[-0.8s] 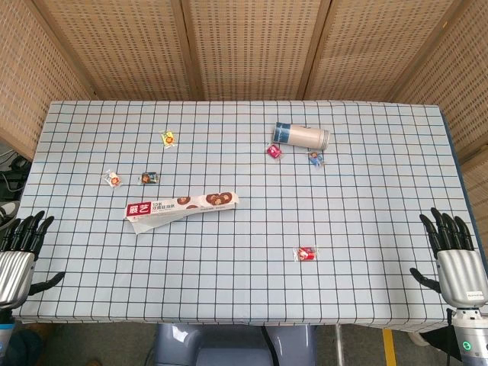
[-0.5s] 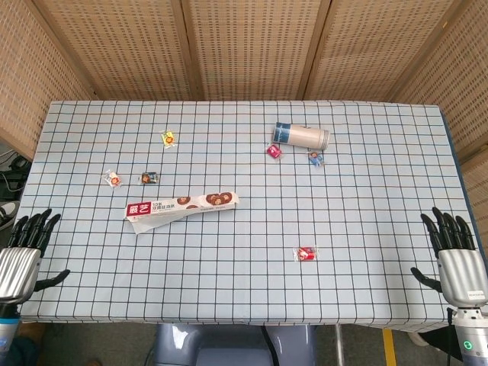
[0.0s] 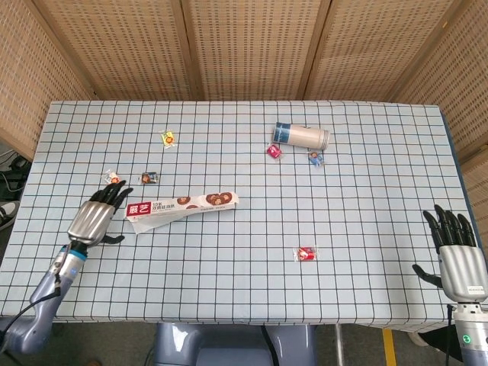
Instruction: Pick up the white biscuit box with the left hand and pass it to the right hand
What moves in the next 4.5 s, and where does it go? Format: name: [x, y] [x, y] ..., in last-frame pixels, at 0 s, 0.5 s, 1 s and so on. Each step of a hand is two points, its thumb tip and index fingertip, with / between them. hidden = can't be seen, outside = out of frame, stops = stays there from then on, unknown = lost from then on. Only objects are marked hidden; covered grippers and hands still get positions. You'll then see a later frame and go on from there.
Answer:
long white biscuit box: [181, 207] [181, 207] [184, 205] [187, 198] [220, 192] [254, 192] [282, 201] [293, 207] [291, 206] [297, 203]
left robot hand: [124, 237]/[132, 189] [143, 221]/[150, 194] [147, 221]/[152, 197] [152, 218]/[155, 195] [183, 210]/[187, 188] [214, 208]/[220, 185] [240, 215]/[246, 191] [248, 220]/[254, 196] [244, 218]/[250, 195] [214, 211]/[220, 160]
right robot hand: [413, 265]/[424, 211] [415, 265]/[425, 210] [416, 265]/[427, 211] [416, 265]/[427, 211] [378, 252]/[374, 198] [340, 239]/[325, 186] [310, 229]/[290, 178] [300, 221]/[282, 170] [303, 215]/[293, 185] [310, 212]/[302, 189]

